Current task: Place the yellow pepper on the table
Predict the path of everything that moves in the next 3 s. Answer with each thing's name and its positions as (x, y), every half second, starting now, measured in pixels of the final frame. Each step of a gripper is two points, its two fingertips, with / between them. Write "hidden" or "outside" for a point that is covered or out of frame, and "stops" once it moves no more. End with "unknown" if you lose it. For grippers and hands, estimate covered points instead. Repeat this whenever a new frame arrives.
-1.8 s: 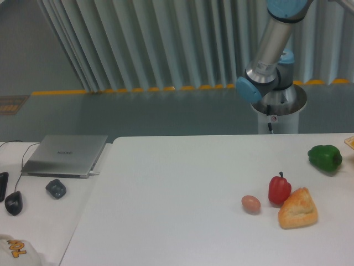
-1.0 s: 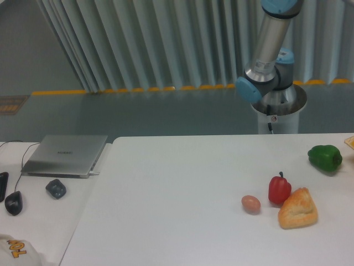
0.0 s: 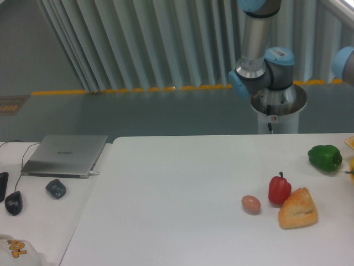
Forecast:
yellow bell pepper: (353, 171) (342, 192) (341, 199) (344, 211) stops
gripper: outside (353, 199)/(349, 192) outside/(348, 194) outside/(348, 185) outside outside outside

